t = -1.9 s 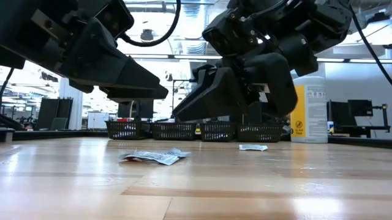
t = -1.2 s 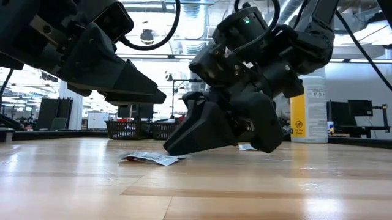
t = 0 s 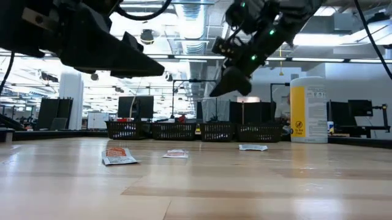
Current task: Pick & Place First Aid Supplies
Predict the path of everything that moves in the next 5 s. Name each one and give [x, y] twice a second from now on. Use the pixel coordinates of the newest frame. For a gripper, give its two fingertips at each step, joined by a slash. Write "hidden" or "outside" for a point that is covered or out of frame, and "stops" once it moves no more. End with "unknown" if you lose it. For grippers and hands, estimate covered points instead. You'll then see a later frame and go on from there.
white and orange first aid packet: [176, 154] [176, 154] [176, 154] [176, 154] [175, 155] [175, 155] [175, 155] [168, 155] [156, 154] [150, 154] [150, 148]
robot's left gripper: [163, 57]/[151, 49] [144, 85]/[134, 86] [144, 92]/[141, 93] [145, 89]/[143, 89] [129, 100]/[124, 92] [124, 109]/[114, 100] stops
robot's right gripper: [210, 96]/[210, 96] [222, 110]/[222, 110] [223, 114]/[225, 113] [191, 102]/[191, 101] [179, 146]/[177, 144] [177, 137]/[176, 135] [178, 138]/[176, 135] [181, 144]/[179, 139] [171, 196]/[172, 183] [169, 194]/[171, 183] [169, 190]/[170, 185]

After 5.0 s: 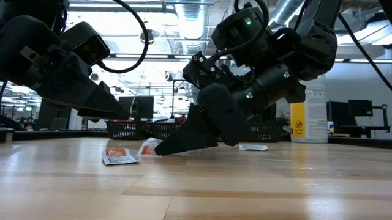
white and orange first aid packet: [150, 148] [149, 147] [162, 119] [178, 94] [190, 104] [202, 110] [217, 113] [219, 114] hidden hidden hidden
robot's left gripper: [127, 109]/[117, 100] [127, 109]/[117, 100] [130, 108]/[120, 100] [149, 106]/[144, 102] [163, 104]/[161, 104] [169, 98]/[171, 100] [170, 90]/[175, 91] [169, 89]/[174, 90] [169, 89]/[174, 90] [173, 87]/[177, 88] [178, 93]/[181, 91]
robot's right gripper: [169, 190]/[170, 185] [162, 179]/[164, 175] [171, 123]/[172, 124] [181, 94]/[183, 96] [191, 105]/[194, 106] [203, 111]/[205, 110] [220, 114]/[222, 113] [220, 115]/[222, 113] [218, 115]/[222, 112] [208, 113]/[211, 110] [196, 110]/[199, 109]

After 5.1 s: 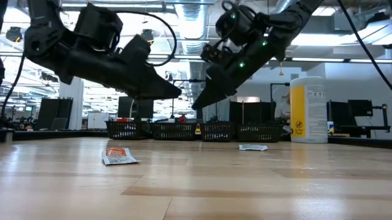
white and orange first aid packet: [119, 156] [119, 156] [119, 156] [120, 157] [123, 157] [124, 157] [124, 156] [127, 153] [128, 152] [166, 135] [180, 130]
robot's left gripper: [179, 93]/[181, 91] [147, 84]/[136, 72] [115, 85]/[105, 73] [122, 142]/[116, 143] [129, 137]/[123, 137] [124, 130]/[113, 124] [122, 153]/[113, 151] [120, 155]/[117, 154] [126, 144]/[125, 144] [165, 124]/[165, 124] [176, 126]/[176, 126]
robot's right gripper: [194, 109]/[197, 108] [190, 98]/[192, 101] [204, 81]/[204, 89] [208, 80]/[207, 87] [207, 82]/[207, 88] [207, 82]/[207, 88] [206, 81]/[206, 87] [206, 81]/[206, 87] [206, 82]/[205, 86] [203, 106]/[203, 105] [211, 129]/[213, 126]

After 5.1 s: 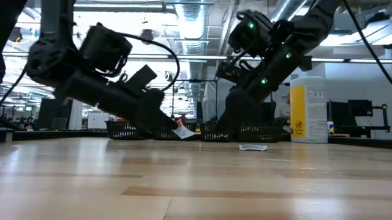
white and orange first aid packet: [181, 130] [200, 105] [207, 95] hidden hidden hidden hidden hidden hidden hidden hidden
white first aid packet: [253, 147] [253, 147] [253, 147] [253, 147] [253, 147] [253, 147] [253, 147] [253, 147] [247, 147] [240, 147] [239, 146]
robot's left gripper: [177, 125]/[177, 125] [203, 98]/[204, 98] [203, 93]/[203, 93] [207, 89]/[208, 89] [205, 90]/[208, 90] [206, 108]/[209, 108] [204, 121]/[207, 121] [185, 88]/[185, 85] [176, 76]/[175, 71] [172, 71]/[169, 65] [172, 71]/[169, 65]
robot's right gripper: [214, 131]/[215, 128] [222, 137]/[221, 132] [227, 138]/[226, 133] [228, 137]/[228, 133] [228, 137]/[227, 132] [230, 111]/[231, 108] [234, 105]/[235, 104] [249, 117]/[249, 117] [245, 148]/[248, 147] [239, 158]/[245, 154] [240, 159]/[245, 157]

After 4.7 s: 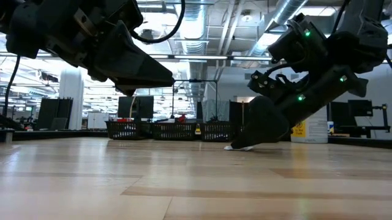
white first aid packet: [239, 147] [239, 145] [219, 97] [197, 149] [197, 149] [197, 149] [197, 149] [197, 149] [198, 149] [206, 149] [214, 148]
robot's left gripper: [172, 71]/[169, 65] [172, 72]/[170, 66] [182, 112]/[185, 108] [196, 93]/[199, 86] [195, 94]/[197, 89] [192, 106]/[192, 106] [205, 97]/[207, 96] [204, 103]/[207, 98] [201, 123]/[200, 120] [208, 149]/[209, 150] [209, 152]/[210, 153]
robot's right gripper: [239, 159]/[246, 156] [241, 157]/[242, 157] [219, 102]/[219, 102] [220, 91]/[220, 92] [220, 90]/[220, 91] [221, 88]/[220, 92] [221, 87]/[220, 93] [221, 87]/[220, 93] [221, 87]/[220, 93] [222, 90]/[221, 95] [222, 92]/[222, 97]

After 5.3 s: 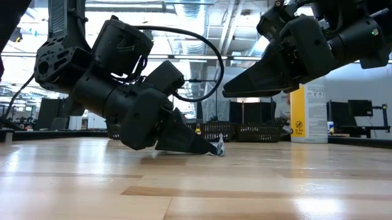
white first aid packet: [215, 147] [203, 128] [191, 108] [179, 89] [173, 95] [171, 94] [175, 87] [179, 108] hidden hidden hidden
robot's left gripper: [209, 153]/[209, 153] [210, 108]/[211, 108] [204, 81]/[205, 81] [175, 89]/[176, 90] [168, 97]/[170, 98] [169, 96]/[170, 96] [174, 88]/[175, 88] [180, 99]/[182, 99] [174, 98]/[177, 99] [150, 72]/[153, 69] [129, 40]/[129, 35]
robot's right gripper: [222, 92]/[222, 97] [222, 100]/[222, 103] [217, 108]/[218, 103] [209, 102]/[211, 94] [205, 86]/[208, 77] [204, 73]/[209, 66] [212, 73]/[218, 67] [213, 74]/[219, 70] [213, 73]/[219, 68] [213, 70]/[219, 65] [216, 72]/[222, 68]

